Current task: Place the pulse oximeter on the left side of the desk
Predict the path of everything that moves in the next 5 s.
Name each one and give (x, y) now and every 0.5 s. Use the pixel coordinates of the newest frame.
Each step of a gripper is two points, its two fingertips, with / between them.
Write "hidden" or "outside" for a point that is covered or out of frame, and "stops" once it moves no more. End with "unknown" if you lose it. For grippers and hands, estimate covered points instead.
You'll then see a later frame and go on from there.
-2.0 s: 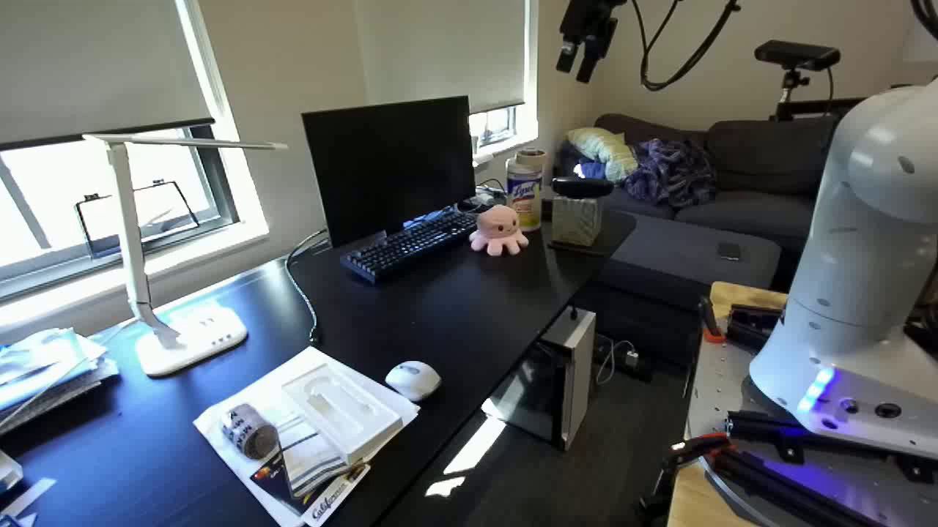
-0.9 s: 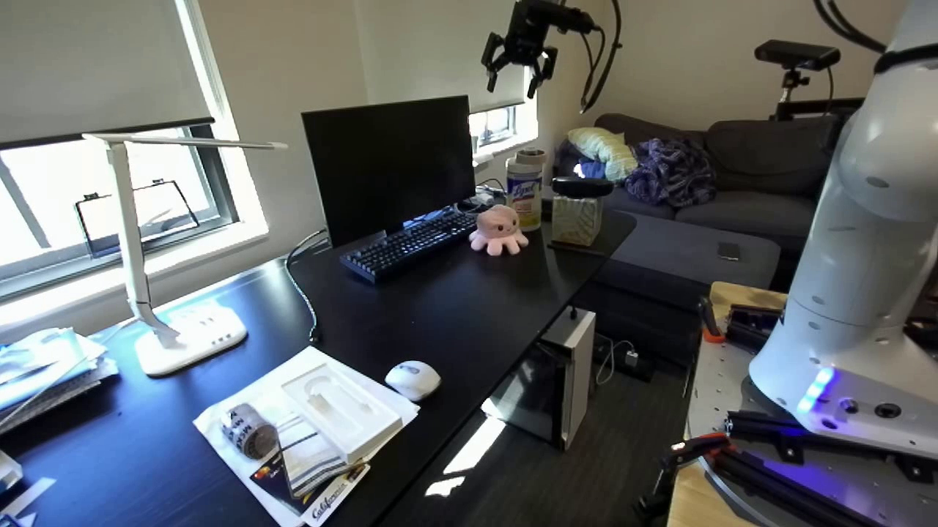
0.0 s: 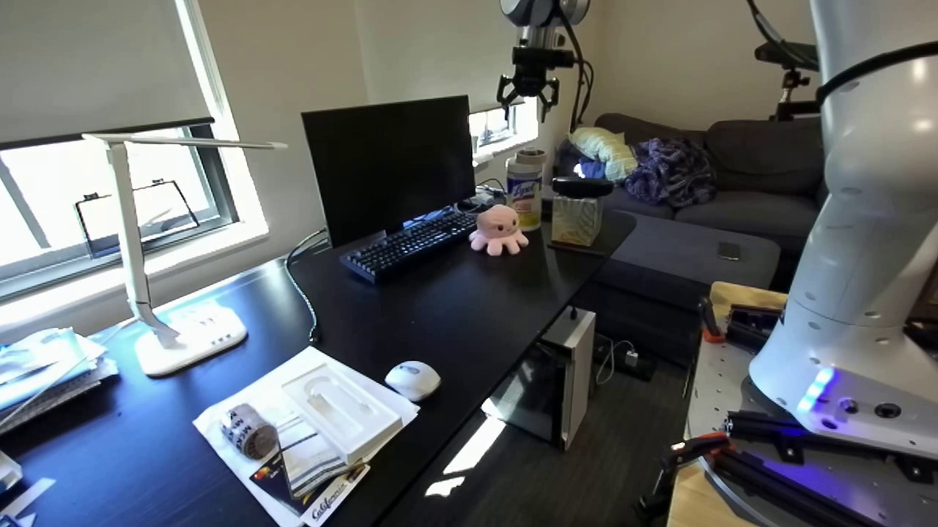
small grey-white pulse oximeter: (529, 157) (529, 157) (529, 157) (528, 157) (528, 157) (530, 154) (532, 134) (518, 110) (509, 115) (502, 127) (489, 181)
gripper: (541, 122)/(508, 120) (546, 130)/(514, 128) (548, 143)/(518, 141) (545, 150)/(516, 148) (538, 150)/(518, 148) (536, 152)/(524, 152) (540, 135)/(529, 134) (528, 104)/(515, 102) (507, 123)/(495, 123) (508, 126)/(496, 125) (497, 173)/(485, 175)

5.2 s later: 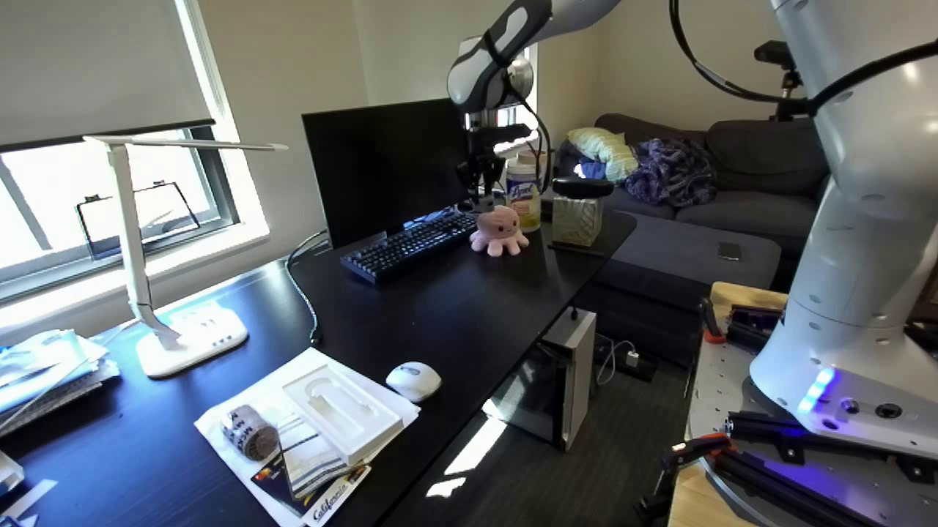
small grey-white pulse oximeter: (484, 203) (478, 247) (471, 277) (467, 288) (466, 321) (454, 344) (446, 354) stops
gripper: (487, 199)/(476, 203) (481, 258)/(473, 266) (467, 268)/(461, 278) (470, 275)/(462, 284) (472, 319)/(459, 325) (459, 340)/(447, 349) (448, 344)/(436, 355) (448, 346)/(435, 358) (449, 326)/(422, 347) (467, 239)/(435, 252) (515, 180)/(487, 189)

